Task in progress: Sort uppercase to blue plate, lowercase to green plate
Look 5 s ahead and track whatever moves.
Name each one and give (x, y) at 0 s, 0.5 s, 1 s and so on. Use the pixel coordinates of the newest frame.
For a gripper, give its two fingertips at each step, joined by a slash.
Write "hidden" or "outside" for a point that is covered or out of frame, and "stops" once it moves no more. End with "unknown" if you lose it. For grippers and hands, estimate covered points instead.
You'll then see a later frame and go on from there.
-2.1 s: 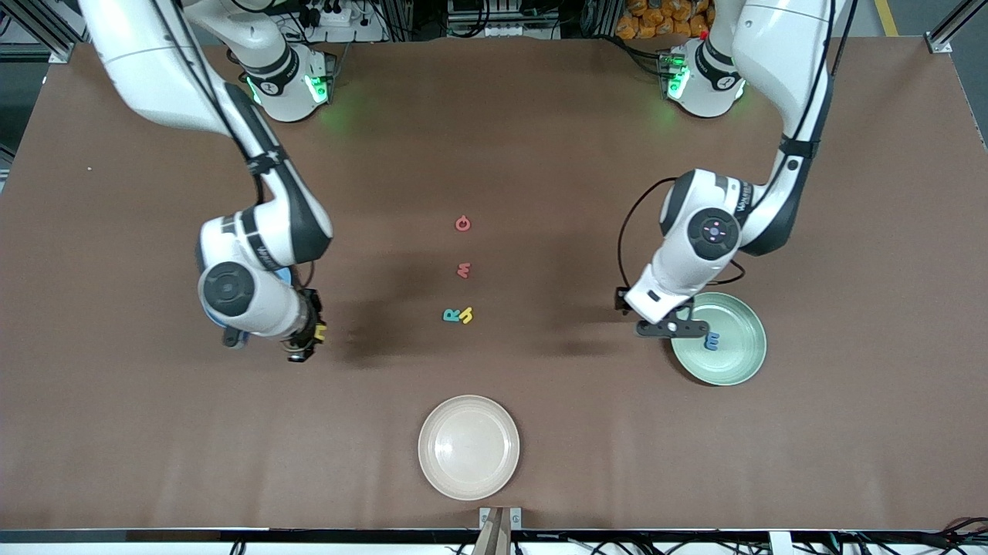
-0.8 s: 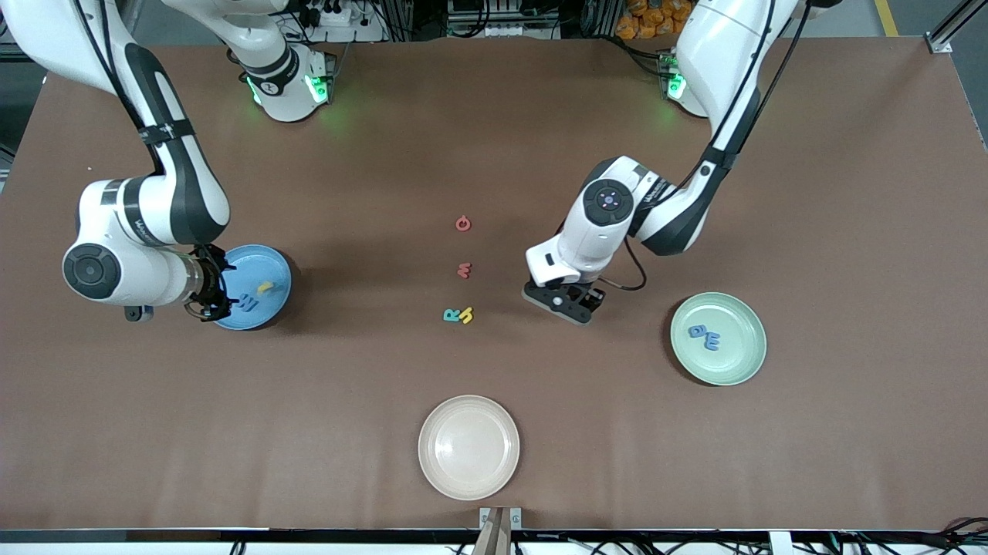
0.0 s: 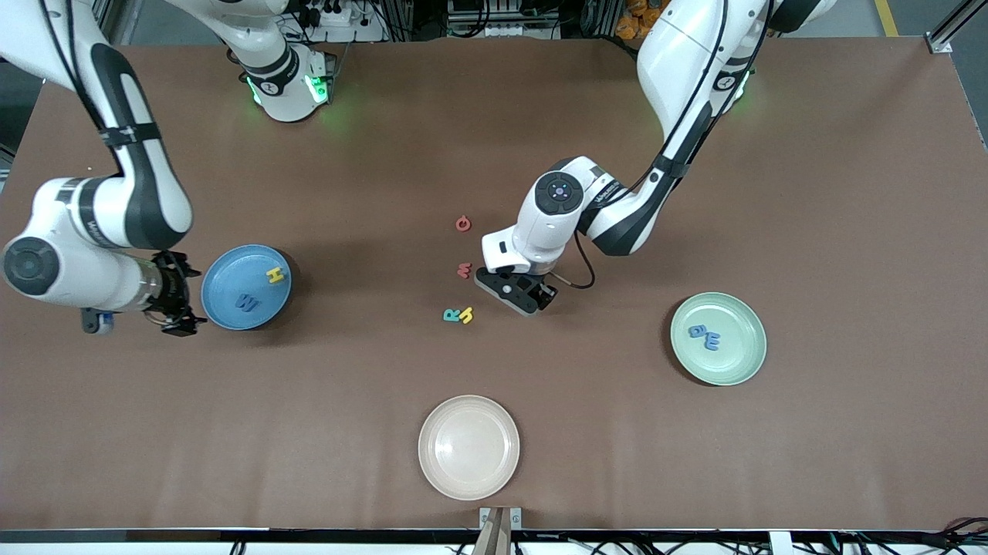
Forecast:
robot's left gripper: (499, 290)/(526, 307) (491, 298)/(516, 315) (478, 298)/(502, 316) (469, 302)/(492, 319) (462, 306)/(483, 321) (458, 307)/(478, 322) (455, 307)/(474, 322) (455, 308)/(473, 321) (460, 312)/(475, 324) stops
robot's right gripper: (198, 276)/(204, 319) (182, 283)/(189, 325) (186, 302)/(194, 344) stops

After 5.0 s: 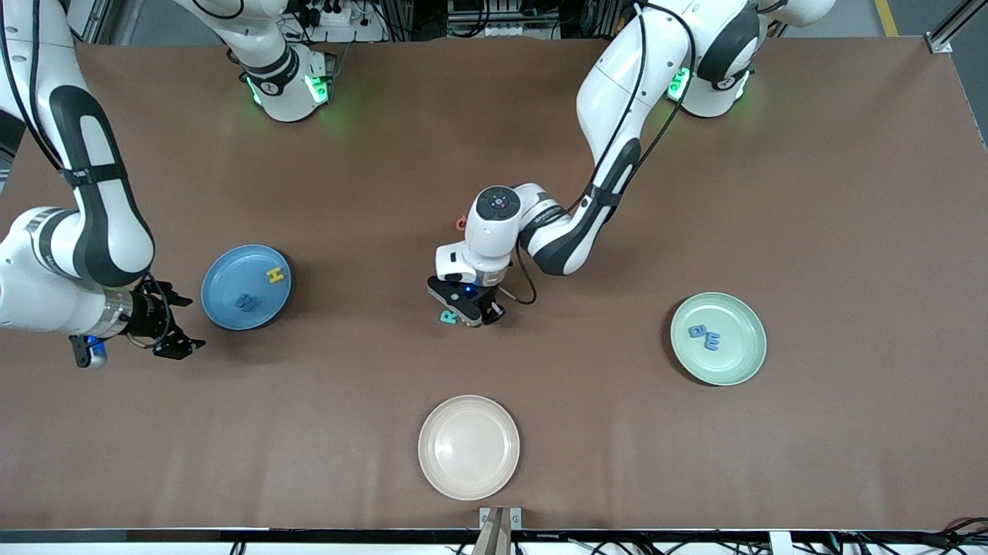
robot's left gripper: (463, 315)/(475, 324) (463, 316)/(473, 324) (463, 316)/(472, 323) (464, 316)/(472, 323) (467, 318)/(476, 324) (470, 317)/(479, 324) (482, 320)/(491, 326) (526, 327)/(537, 333) (598, 331)/(610, 335) (675, 332)/(688, 336) (743, 341)/(756, 344)
robot's right gripper: (190, 305)/(202, 343) (197, 305)/(210, 343) (201, 306)/(215, 343) (213, 310)/(225, 348) (222, 314)/(232, 353) (238, 321)/(246, 361) (257, 329)/(260, 370) (294, 334)/(291, 378) (342, 344)/(334, 389) (391, 333)/(383, 376) (416, 322)/(407, 363)

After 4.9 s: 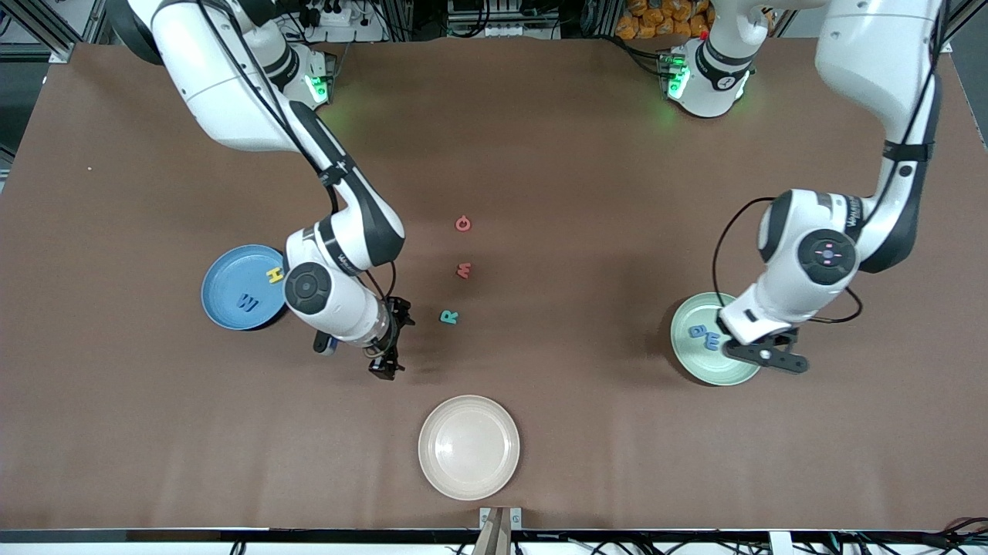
robot's left gripper: (733, 341)/(746, 344) (731, 341)/(743, 344) (726, 342)/(740, 346) (719, 343)/(741, 347) (690, 327)/(712, 330) (684, 327)/(708, 329) (691, 330)/(718, 331) (692, 329)/(719, 331) (695, 330)/(723, 332) (696, 331)/(723, 332) (690, 326)/(717, 327)
robot's right gripper: (410, 325)/(401, 367) (438, 315)/(427, 354) (452, 307)/(440, 344) (459, 302)/(448, 340) (462, 297)/(462, 334) (459, 298)/(464, 334) (452, 295)/(461, 331) (452, 295)/(462, 330) (458, 302)/(465, 327) (459, 314)/(462, 325) (412, 328)/(415, 340)

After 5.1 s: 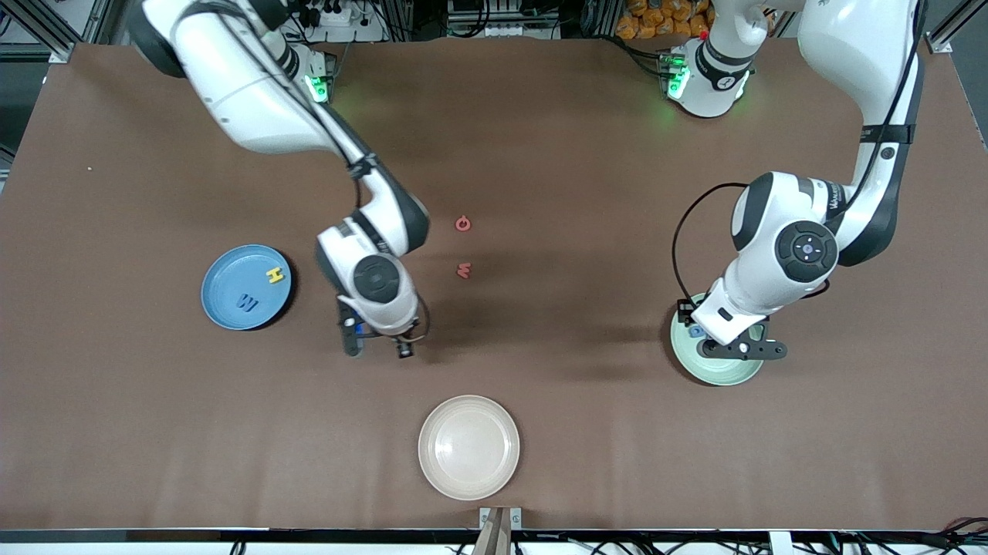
robot's left gripper: (687, 324)/(714, 325) (638, 298)/(665, 296) (598, 278)/(624, 275) (562, 268)/(587, 264) (517, 261)/(541, 259) (484, 252)/(509, 252) (479, 266)/(504, 268) (459, 261)/(485, 265) (455, 269)/(480, 274) (449, 268)/(474, 273) (449, 266)/(473, 271)
robot's right gripper: (405, 327)/(408, 339) (352, 312)/(356, 324) (305, 286)/(311, 297) (240, 273)/(247, 284) (228, 263)/(244, 287) (224, 257)/(248, 293) stops

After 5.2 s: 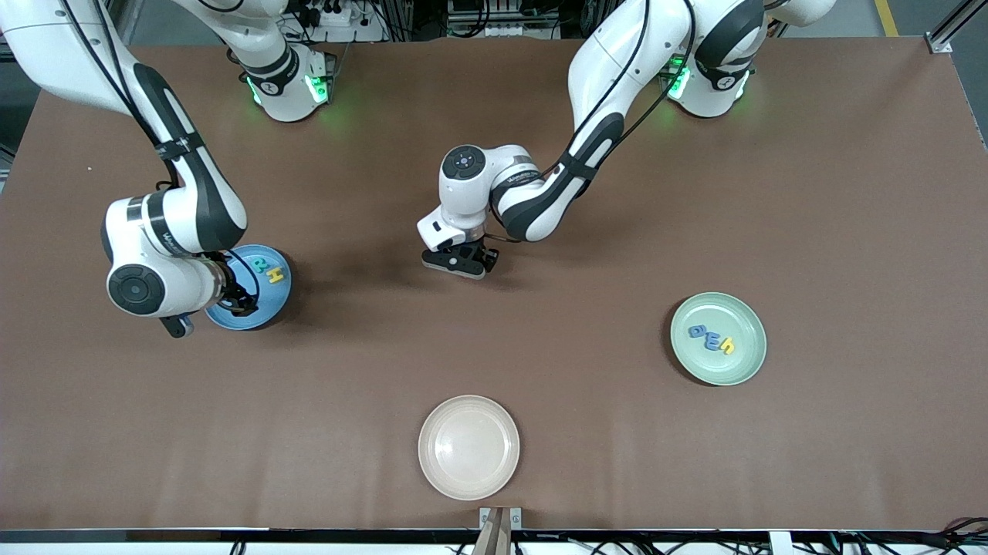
robot's left gripper: (452, 268)/(475, 274) (455, 270)/(473, 275) (457, 271)/(473, 275) (460, 272)/(471, 275) (460, 272)/(471, 275) (475, 290)/(486, 292) (524, 316)/(537, 316) (608, 337)/(622, 336) (676, 343)/(690, 343) (715, 350)/(728, 351) (700, 347)/(713, 347)
robot's right gripper: (229, 261)/(252, 296) (230, 261)/(253, 296) (232, 261)/(256, 296) (233, 261)/(257, 296) (235, 261)/(258, 297) (250, 265)/(271, 301) (276, 276)/(297, 311) (371, 263)/(402, 291) (426, 227)/(463, 245) (442, 208)/(479, 221) (439, 209)/(475, 219)

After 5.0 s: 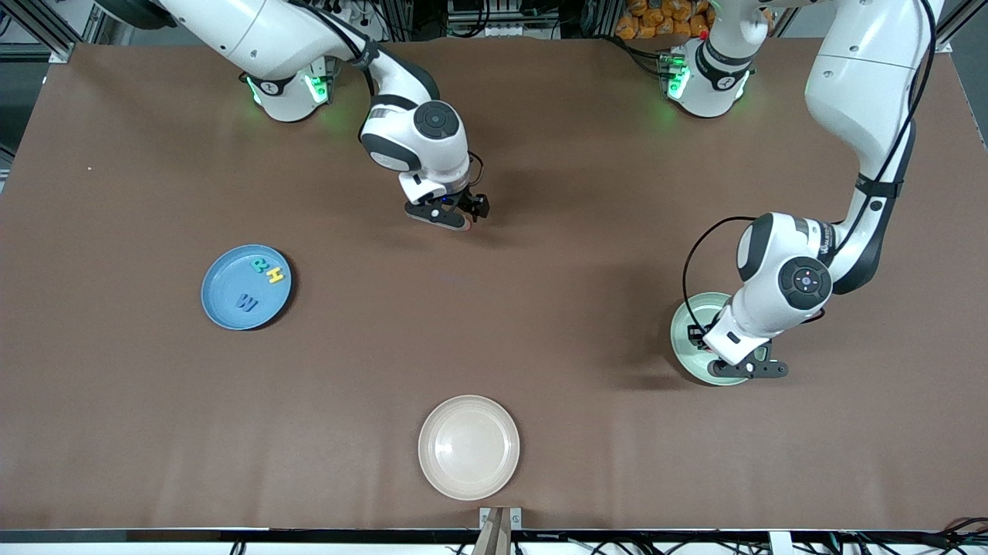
robot's left gripper: (700, 347)/(713, 347) (701, 347)/(715, 347) (705, 356)/(725, 356) (721, 358)/(769, 356) (749, 354)/(802, 350) (771, 328)/(830, 323) (790, 305)/(852, 299) (791, 290)/(853, 283) (791, 275)/(851, 268) (819, 254)/(881, 245) (829, 216)/(894, 203)
robot's right gripper: (438, 209)/(474, 219) (440, 215)/(475, 224) (443, 214)/(479, 224) (446, 220)/(480, 230) (455, 223)/(476, 230) (458, 227)/(471, 231) (419, 268)/(432, 275) (334, 279)/(348, 287) (270, 260)/(285, 268) (209, 274)/(224, 284) (210, 270)/(240, 291)

